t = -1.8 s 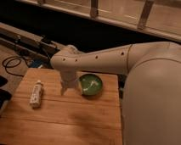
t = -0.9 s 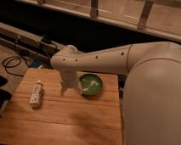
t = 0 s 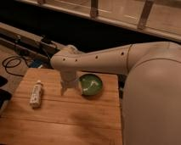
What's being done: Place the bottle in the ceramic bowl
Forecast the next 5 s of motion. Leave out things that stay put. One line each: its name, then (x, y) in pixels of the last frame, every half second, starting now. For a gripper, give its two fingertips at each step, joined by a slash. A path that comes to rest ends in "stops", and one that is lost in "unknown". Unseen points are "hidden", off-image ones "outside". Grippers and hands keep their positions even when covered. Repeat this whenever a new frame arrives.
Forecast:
robot's right gripper: (64, 95)/(81, 94) (64, 93)/(81, 92) (55, 87)/(72, 86) (48, 87)/(65, 86) (46, 88)/(63, 86) (36, 91)/(54, 86) (20, 98)/(38, 90) (25, 96)/(43, 90) (24, 97)/(42, 91) (26, 97)/(42, 90) (34, 99)/(49, 93)

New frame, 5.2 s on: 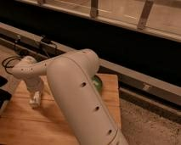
small white bottle: (36, 95) (36, 95) (36, 95) (37, 94) (38, 91) (40, 89) (49, 84) (54, 82) (61, 77) (81, 74) (90, 80)
robot's right gripper: (34, 100)/(50, 94) (26, 103)/(42, 96) (27, 105)/(42, 98) (34, 104)/(45, 99) (39, 101)/(40, 100) (43, 97)/(44, 97) (51, 90)/(53, 89) (55, 89)/(57, 88) (59, 84)/(61, 84) (80, 78)/(82, 78) (90, 86)/(92, 86)

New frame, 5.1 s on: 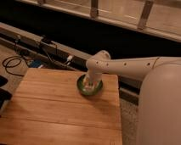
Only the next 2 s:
small white bottle: (91, 81) (81, 75) (81, 75) (81, 75) (87, 79)
robot's right gripper: (90, 86)/(91, 86) (79, 81)/(81, 81) (77, 80)/(83, 81) (71, 79)/(89, 81) (71, 79)/(89, 81)

